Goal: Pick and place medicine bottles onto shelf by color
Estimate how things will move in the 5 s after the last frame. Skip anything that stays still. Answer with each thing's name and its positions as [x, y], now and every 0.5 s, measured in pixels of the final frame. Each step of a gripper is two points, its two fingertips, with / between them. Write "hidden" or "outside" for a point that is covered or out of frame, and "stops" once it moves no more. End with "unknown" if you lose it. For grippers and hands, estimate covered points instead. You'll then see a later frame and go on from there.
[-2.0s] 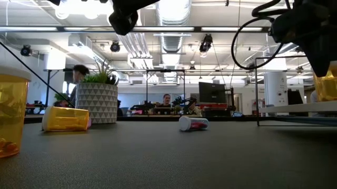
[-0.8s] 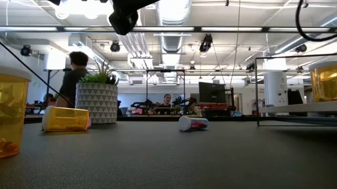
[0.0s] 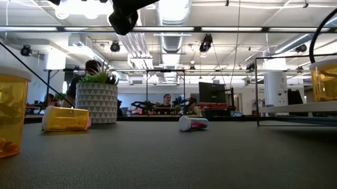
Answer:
amber pill bottle with white cap: [328, 81] [330, 80] [333, 79] [336, 78] stops

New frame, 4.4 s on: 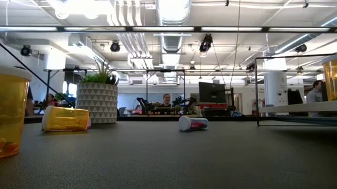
pink pill bottle with white cap: hidden hidden hidden hidden hidden hidden hidden [147, 67] [125, 84] [104, 101] [87, 114]
left gripper: outside outside outside outside outside outside outside [137, 68]/[131, 67] [119, 82]/[111, 82] [100, 97]/[91, 97] [86, 109]/[76, 109]

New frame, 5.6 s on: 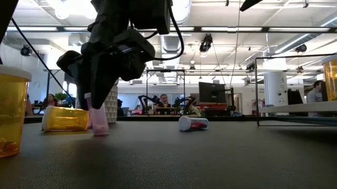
pink pill bottle with white cap: [97, 114] [70, 109] [62, 111] [65, 114] stops
left gripper: [96, 108]/[86, 109] [68, 104]/[59, 105] [61, 106]/[51, 107] [73, 102]/[62, 103] [89, 92]/[76, 94] [122, 55]/[107, 68] outside [98, 2]/[105, 25] [90, 11]/[100, 30] [50, 24]/[58, 40] [26, 36]/[38, 53]
right gripper: [247, 0]/[241, 11] [247, 0]/[241, 11] [247, 0]/[241, 11] [248, 0]/[241, 11] [248, 0]/[242, 11] [224, 0]/[223, 8] [188, 0]/[194, 5] [165, 0]/[176, 4] [165, 0]/[176, 9] [168, 0]/[180, 13] [170, 0]/[182, 15]

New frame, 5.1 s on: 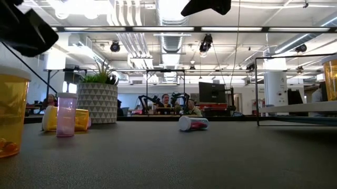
pink pill bottle with white cap: [66, 114] [66, 114] [66, 114] [68, 114] [76, 112] [118, 108] [159, 115] [161, 115] stops
left gripper: [22, 39]/[36, 55] [50, 56]/[71, 68] [57, 91]/[73, 93] [66, 96]/[78, 97] [81, 99]/[88, 98] [123, 96]/[127, 93] [165, 102]/[168, 100] [167, 101]/[170, 98] [155, 80]/[158, 82] [120, 28]/[126, 43] [103, 6]/[110, 27]
right gripper: [170, 0]/[182, 15] [171, 0]/[183, 16] [171, 0]/[183, 16] [171, 0]/[183, 16] [172, 0]/[183, 17] [180, 1]/[190, 23] [187, 5]/[196, 28] [189, 6]/[197, 29] [185, 17]/[194, 37] [172, 42]/[184, 57] [163, 64]/[176, 74]

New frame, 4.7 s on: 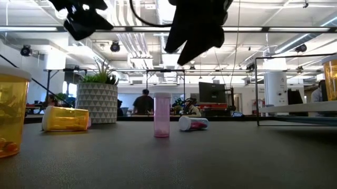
left gripper: [106, 8]/[113, 28] [101, 5]/[108, 26] [95, 3]/[103, 25] [92, 3]/[102, 25] [92, 3]/[102, 25] outside outside outside outside outside outside
right gripper: [167, 51]/[180, 65] [160, 72]/[173, 80] [152, 92]/[167, 95] [149, 103]/[163, 103] [151, 106]/[162, 104] outside outside outside outside outside outside

